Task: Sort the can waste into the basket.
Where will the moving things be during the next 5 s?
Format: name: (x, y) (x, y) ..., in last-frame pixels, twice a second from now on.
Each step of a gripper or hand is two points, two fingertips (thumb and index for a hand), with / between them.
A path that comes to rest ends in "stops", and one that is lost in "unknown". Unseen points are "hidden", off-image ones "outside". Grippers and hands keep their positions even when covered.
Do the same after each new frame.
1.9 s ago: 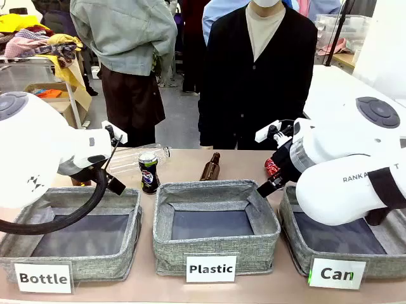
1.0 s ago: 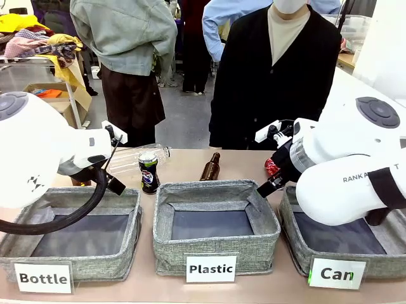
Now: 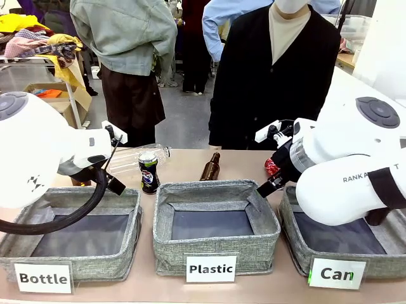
small plastic bottle with blue cap: hidden hidden (323, 171) (323, 171) (323, 171) (323, 171) (323, 171) (318, 161) (267, 162) (244, 194) (232, 217)
hand on the left: (219, 151)/(215, 156) (211, 151)/(207, 156) (209, 151)/(204, 156) (215, 151)/(210, 156) (219, 150)/(214, 156) (221, 148)/(218, 155) (226, 148)/(222, 154) (230, 148)/(225, 154) (220, 148)/(215, 154) (214, 147)/(210, 153) (211, 147)/(208, 152)
hand on the right: outside outside outside outside (265, 141)/(264, 149) (310, 141)/(313, 148) (306, 165)/(320, 166) (310, 151)/(318, 152) (265, 150)/(271, 155) (241, 164)/(244, 172) (236, 163)/(238, 170)
robot's left gripper: (122, 193)/(100, 178) (140, 178)/(114, 168) (86, 153)/(76, 160) outside outside outside outside (48, 166)/(53, 153) (126, 180)/(124, 156) (128, 180)/(126, 156) (131, 167)/(126, 146)
robot's right gripper: (280, 177)/(259, 192) (293, 165)/(269, 174) (331, 173)/(314, 167) (388, 192)/(388, 168) (402, 199)/(403, 170) stops

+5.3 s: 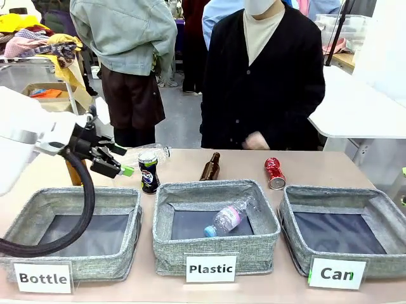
black Pepsi can: (149, 173) (149, 173) (149, 173) (149, 173) (151, 170) (142, 159) (88, 163) (25, 173) (18, 165) (78, 150) (224, 146)
hand on the left: outside outside (202, 152)/(198, 157) (202, 152)/(198, 157) outside (217, 151)/(213, 156) (204, 150)/(199, 154) (161, 133)/(154, 134) (107, 137)/(96, 141) (76, 143)/(64, 147) (78, 142)/(68, 148)
robot's left gripper: (133, 172)/(128, 152) (146, 177)/(141, 160) (145, 177)/(139, 161) (154, 173)/(147, 159) (162, 171)/(161, 169) (159, 154)/(157, 147) (88, 171)/(96, 162) (21, 183)/(31, 173) (25, 182)/(35, 172) (69, 151)/(80, 137) (273, 152)/(277, 138)

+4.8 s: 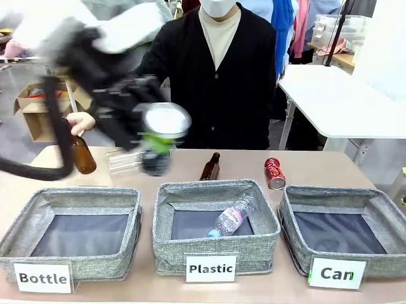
black Pepsi can: (161, 139) (319, 157) (361, 183) (350, 199) (353, 206) (329, 231) (326, 226) stops
amber glass bottle: (78, 148) (85, 178) (98, 206) (81, 228) (73, 244) (69, 248) stops
hand on the left: (74, 133)/(66, 131) (85, 156)/(70, 174) (83, 181)/(66, 186) (84, 156)/(74, 156) outside outside outside outside outside outside outside
robot's left gripper: (189, 153)/(198, 139) (341, 172)/(343, 158) (377, 195)/(377, 181) (366, 213)/(365, 200) (371, 214)/(369, 192) (367, 213)/(365, 183) (352, 193)/(348, 167) (251, 142)/(245, 139) (108, 125)/(113, 138) (39, 152)/(49, 172) (46, 153)/(55, 171)
robot's right gripper: (403, 202)/(404, 172) (404, 201)/(404, 172) outside outside outside outside outside outside (335, 171)/(340, 148) (331, 170)/(335, 145) (329, 172)/(333, 147)

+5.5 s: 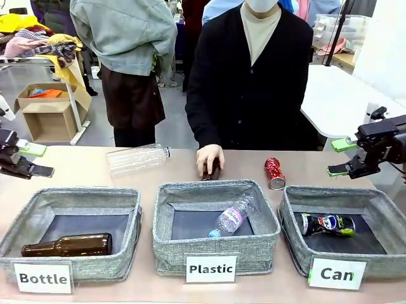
dark brown glass bottle: (211, 172) (204, 163) (157, 154) (99, 190) (91, 217) (88, 232) stops
crushed red can: (275, 174) (275, 174) (275, 174) (275, 174) (275, 174) (273, 174) (269, 174) (270, 175) (279, 171) (307, 166) (349, 170)
hand on the left: (222, 168)/(210, 173) (212, 155)/(194, 172) (163, 144)/(146, 160) (100, 182)/(86, 182) (103, 193)/(84, 192) (142, 152)/(131, 154) (183, 145)/(177, 146) outside outside outside (139, 140)/(131, 138)
robot's left gripper: (45, 154)/(54, 172) (45, 154)/(54, 172) (46, 154)/(54, 172) (4, 158)/(23, 177) outside outside outside outside (29, 214)/(66, 232) (108, 163)/(112, 184) (104, 174)/(112, 194)
robot's right gripper: (328, 172)/(332, 147) (328, 172)/(332, 147) (322, 161)/(310, 142) (313, 149)/(286, 141) (286, 162)/(261, 156) (281, 173)/(257, 169) (278, 179)/(257, 176) (274, 177)/(259, 175) (272, 180)/(270, 179) (287, 167)/(287, 167) (330, 181)/(330, 181)

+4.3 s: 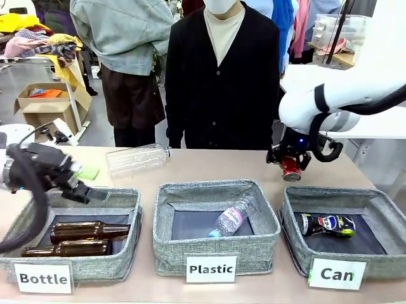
small plastic bottle with blue cap: (233, 217) (233, 217) (233, 217) (233, 217) (233, 217) (237, 217) (245, 215) stops
crushed red can: (289, 166) (334, 165) (367, 187) (373, 194) (370, 195) (349, 220) (331, 244) stops
large clear plastic bottle: (138, 160) (138, 160) (138, 161) (156, 152) (193, 161) (208, 194) (208, 223) stops
hand on the left: outside (138, 136)/(132, 136) (141, 150)/(129, 147) (156, 143)/(146, 143) (193, 150)/(182, 158) (214, 172)/(201, 179) (217, 152)/(209, 160) (201, 149)/(196, 153) outside outside outside
robot's left gripper: (95, 181)/(107, 200) (106, 171)/(113, 192) (103, 174)/(112, 194) stops
robot's right gripper: (280, 173)/(280, 173) (310, 167)/(310, 167) (350, 206)/(350, 206) (352, 209)/(352, 209) (352, 200)/(353, 212) (351, 203)/(352, 213) (350, 198)/(351, 211) (347, 194)/(356, 184) (341, 163)/(364, 134) (344, 168)/(366, 140) (345, 168)/(367, 140)

